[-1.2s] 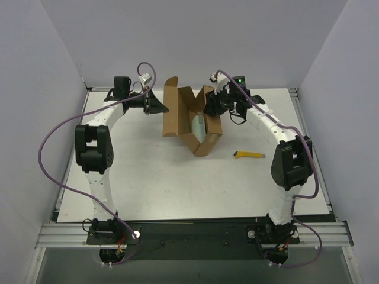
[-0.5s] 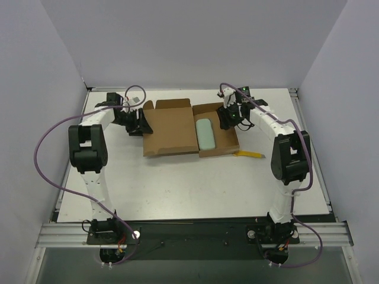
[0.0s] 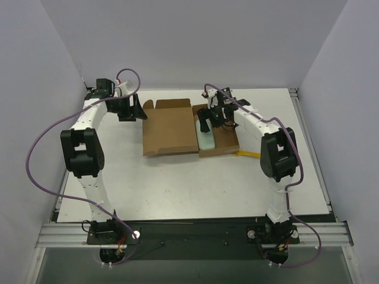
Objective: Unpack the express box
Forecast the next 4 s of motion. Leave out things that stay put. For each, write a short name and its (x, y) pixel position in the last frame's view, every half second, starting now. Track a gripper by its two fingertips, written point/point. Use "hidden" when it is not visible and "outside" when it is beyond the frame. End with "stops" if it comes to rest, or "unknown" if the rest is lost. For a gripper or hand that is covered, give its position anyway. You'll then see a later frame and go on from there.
brown cardboard box: (189, 130) (189, 130) (187, 131) (189, 134) (191, 137) stops
pale green case: (205, 134) (204, 135) (203, 135) (207, 136) (213, 137) (212, 138) (220, 130) (250, 124) (272, 129)
robot's right gripper: (202, 131)/(214, 124) (196, 136)/(211, 130) (195, 136)/(206, 131) (205, 133)/(210, 130) (205, 129)/(216, 124) (202, 142)/(215, 135) (206, 140)/(216, 134) (253, 116)/(266, 114) (255, 127)/(273, 126)

